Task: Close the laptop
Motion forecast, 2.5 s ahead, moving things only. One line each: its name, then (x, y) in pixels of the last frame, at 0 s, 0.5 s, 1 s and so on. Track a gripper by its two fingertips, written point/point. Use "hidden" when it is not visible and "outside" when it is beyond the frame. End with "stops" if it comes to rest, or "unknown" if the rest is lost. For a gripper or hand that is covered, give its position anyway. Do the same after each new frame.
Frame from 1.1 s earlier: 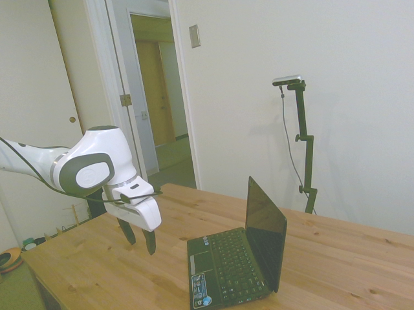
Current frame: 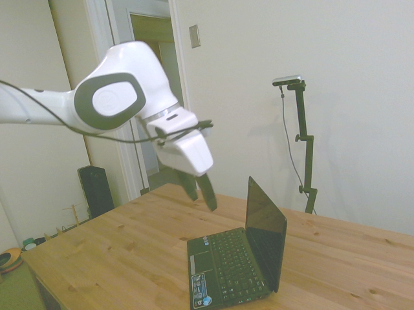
robot gripper: (195, 200)/(213, 211) (262, 180)/(287, 189) (302, 192)/(332, 204) (294, 196)/(316, 206) (280, 200)/(294, 206) (266, 204)/(272, 207)

